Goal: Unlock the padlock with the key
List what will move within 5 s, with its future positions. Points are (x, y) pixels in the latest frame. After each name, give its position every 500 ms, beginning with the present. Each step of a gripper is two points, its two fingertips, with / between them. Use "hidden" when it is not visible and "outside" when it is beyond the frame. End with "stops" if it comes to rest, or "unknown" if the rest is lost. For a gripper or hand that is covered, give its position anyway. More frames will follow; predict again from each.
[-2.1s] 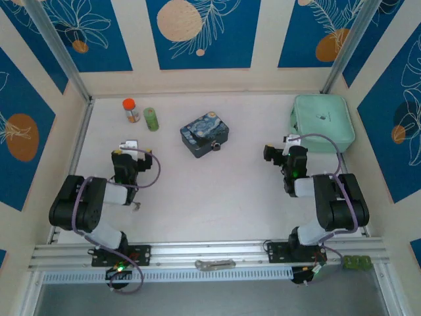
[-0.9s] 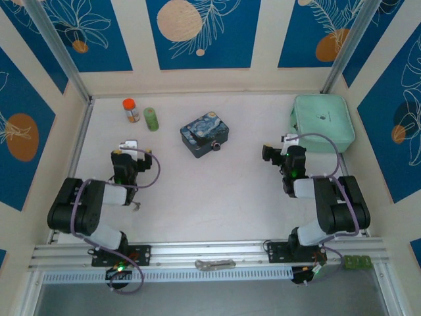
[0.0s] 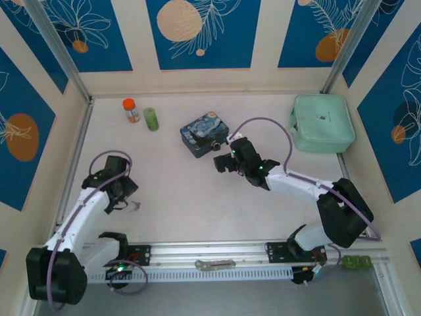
small metal keys on a ring: (136, 205) (136, 205) (136, 209) (136, 213) (139, 211) (168, 188) (192, 174) (197, 174) (198, 174) (200, 174) (212, 171)
robot's left gripper: (109, 200)/(126, 185) (125, 207)/(135, 196) (131, 203)/(135, 198) (135, 199)/(135, 199) (141, 198)/(141, 198) (171, 178)/(172, 178) (194, 157)/(194, 157) (177, 155)/(177, 155) (170, 159)/(170, 159) (169, 162)/(175, 158) (186, 163)/(192, 155)
robot's right gripper: (224, 156)/(247, 150) (220, 161)/(242, 153) (216, 163)/(238, 153) (214, 165)/(235, 155) (223, 161)/(246, 156) (224, 163)/(247, 159) (213, 167)/(229, 164) (202, 161)/(213, 161) (204, 168)/(214, 168) (204, 168)/(207, 167) (219, 163)/(219, 163)

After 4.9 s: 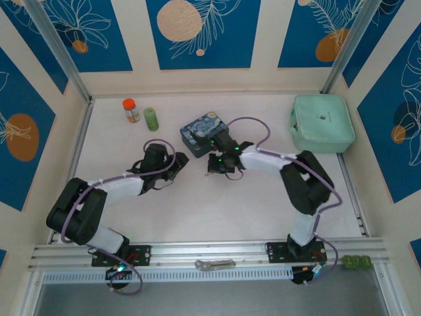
small metal keys on a ring: (210, 172) (214, 166) (213, 166) (212, 165) (214, 164) (215, 164) (215, 161) (216, 157) (215, 157) (219, 158) (228, 158)
robot's left gripper: (181, 163)/(188, 156) (206, 164)/(211, 155) (211, 158)/(212, 156) (212, 155)/(213, 155) (219, 151)/(219, 151) (218, 151)/(218, 151) (217, 149)/(217, 149) (218, 143)/(218, 143) (219, 144)/(219, 144) (215, 144)/(222, 140) (212, 144)/(216, 141)
robot's right gripper: (216, 167)/(216, 167) (220, 162)/(220, 162) (219, 161)/(219, 161) (221, 156)/(230, 160) (220, 149)/(224, 150) (217, 154)/(222, 155) (217, 155)/(223, 155) (215, 164)/(222, 162) (214, 159)/(218, 158) (216, 157)/(216, 157) (231, 156)/(231, 156)

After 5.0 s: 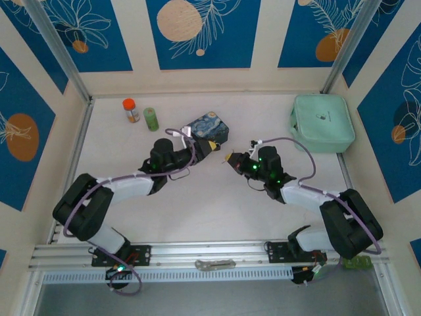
small metal keys on a ring: (228, 158) (229, 152) (228, 149) (232, 153) (232, 153) (232, 152) (232, 151) (230, 150) (228, 148) (224, 146) (222, 151)
robot's left gripper: (212, 144)/(216, 141) (222, 152)/(225, 149) (223, 149)/(225, 145) (224, 146)/(226, 142) (227, 145)/(229, 141) (227, 146)/(230, 142) (227, 147)/(230, 143) (229, 146)/(230, 144) (220, 140)/(220, 140) (222, 139)/(222, 139) (220, 147)/(220, 147)
robot's right gripper: (230, 156)/(231, 156) (234, 148)/(234, 148) (235, 145)/(235, 145) (237, 150)/(238, 150) (236, 149)/(236, 149) (236, 148)/(236, 148) (237, 148)/(237, 148) (235, 146)/(235, 146) (239, 146)/(247, 160) (243, 138)/(249, 142) (221, 144)/(223, 145)

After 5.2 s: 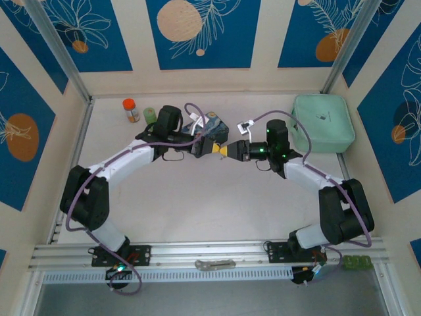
small metal keys on a ring: (222, 153) (223, 154) (223, 156) (224, 157) (234, 156) (244, 156) (249, 156) (248, 156) stops
blue Starry Night tin box: (205, 134) (205, 134) (205, 134) (205, 134) (204, 130) (204, 127) (206, 124) (210, 124) (215, 124) stops
robot's left gripper: (220, 146)/(220, 146) (220, 144)/(220, 144) (220, 145)/(220, 145) (210, 141)/(220, 142) (211, 155)/(225, 153) (204, 138)/(219, 137) (200, 138)/(213, 137) (209, 135)/(213, 134) (200, 145)/(215, 141) (196, 133)/(206, 132) (204, 137)/(215, 136)
robot's right gripper: (221, 148)/(223, 149) (221, 150)/(223, 150) (222, 148)/(224, 149) (227, 149)/(227, 149) (252, 152)/(252, 152) (254, 152)/(254, 152) (252, 151)/(252, 151) (251, 152)/(251, 152) stops

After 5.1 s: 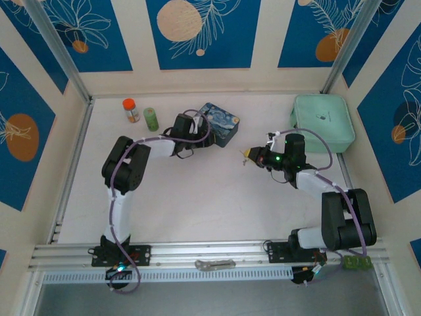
small metal keys on a ring: (245, 157) (244, 157) (242, 159) (241, 158) (241, 158) stops
robot's left gripper: (204, 137)/(215, 136) (195, 143)/(207, 142) (198, 134)/(210, 133) (203, 133)/(212, 132) (210, 139)/(221, 138) (211, 137)/(222, 136) (195, 125)/(204, 125) (201, 133)/(209, 134) (211, 130)/(219, 131) (212, 128)/(221, 129) (217, 130)/(220, 130)
robot's right gripper: (248, 153)/(248, 153) (247, 153)/(247, 153) (245, 154)/(245, 154) (244, 153)/(244, 153) (244, 153)/(244, 153) (243, 154)/(243, 154) (242, 154)/(242, 154) stops

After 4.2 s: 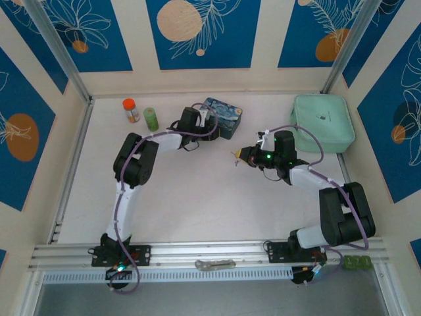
small metal keys on a ring: (236, 158) (237, 158) (238, 158) (239, 158) (232, 157) (234, 155) (236, 150) (234, 151) (233, 151) stops
blue Starry Night tin box: (220, 118) (221, 119) (223, 120) (224, 122) (228, 127) stops
small dark padlock: hidden hidden hidden (220, 136) (225, 138) (227, 140) (226, 143) (227, 142) (226, 142) (225, 140) (223, 140)
robot's left gripper: (212, 128)/(220, 129) (214, 129)/(220, 129) (218, 130)/(221, 130) (223, 132)/(224, 131) (228, 133)/(229, 132) (230, 134)/(231, 133) (229, 138)/(229, 137) (230, 138)/(230, 136) (230, 137)/(230, 135) (229, 135)/(229, 134) (226, 136)/(226, 134)
robot's right gripper: (239, 153)/(239, 154) (239, 153)/(239, 153) (240, 153)/(240, 153) (242, 153)/(242, 153) (236, 152)/(236, 153) (237, 149)/(237, 149) (240, 145)/(240, 145) (238, 147)/(238, 147) (237, 147)/(237, 147) (236, 145)/(236, 145) (234, 145)/(234, 145)

